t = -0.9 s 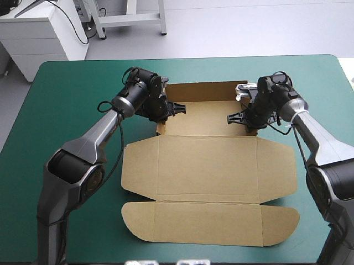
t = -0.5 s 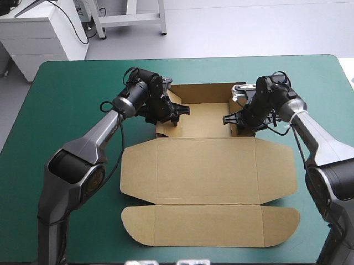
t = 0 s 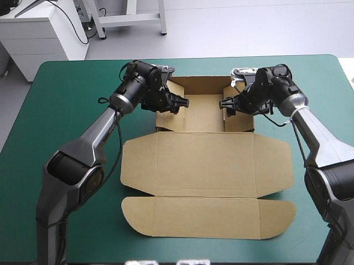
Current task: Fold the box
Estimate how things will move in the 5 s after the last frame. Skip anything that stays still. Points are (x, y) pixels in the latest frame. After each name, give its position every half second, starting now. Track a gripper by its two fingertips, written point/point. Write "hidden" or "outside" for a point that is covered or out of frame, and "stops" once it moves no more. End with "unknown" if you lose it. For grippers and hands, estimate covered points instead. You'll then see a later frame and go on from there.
brown cardboard box: (207, 160) (207, 157) (207, 157) (207, 157) (207, 157) (217, 145) (278, 104) (317, 108) (312, 122) (307, 124) (304, 126)
left gripper: (171, 112)/(176, 113) (157, 100)/(163, 101) (125, 107)/(137, 108) (91, 142)/(107, 149) (82, 183)/(96, 202) (80, 197)/(91, 224) (80, 198)/(90, 226) (82, 198)/(91, 227) (82, 200)/(91, 228) (82, 204)/(91, 231) (80, 206)/(89, 235)
right gripper: (228, 114)/(233, 114) (231, 101)/(237, 101) (234, 106)/(239, 105) (235, 112)/(242, 111) (238, 124)/(252, 123) (257, 114)/(261, 114) (288, 84)/(293, 84) outside outside outside (265, 140)/(278, 124)

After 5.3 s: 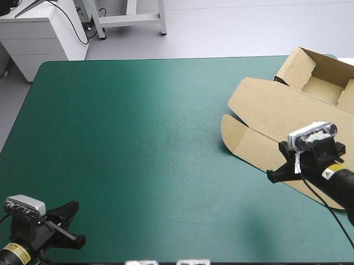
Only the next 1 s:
left gripper: (77, 203)/(84, 237) (74, 206)/(81, 245) (75, 206)/(82, 246)
right gripper: (269, 173)/(281, 143) (276, 215)/(291, 178) (285, 225)/(304, 193)

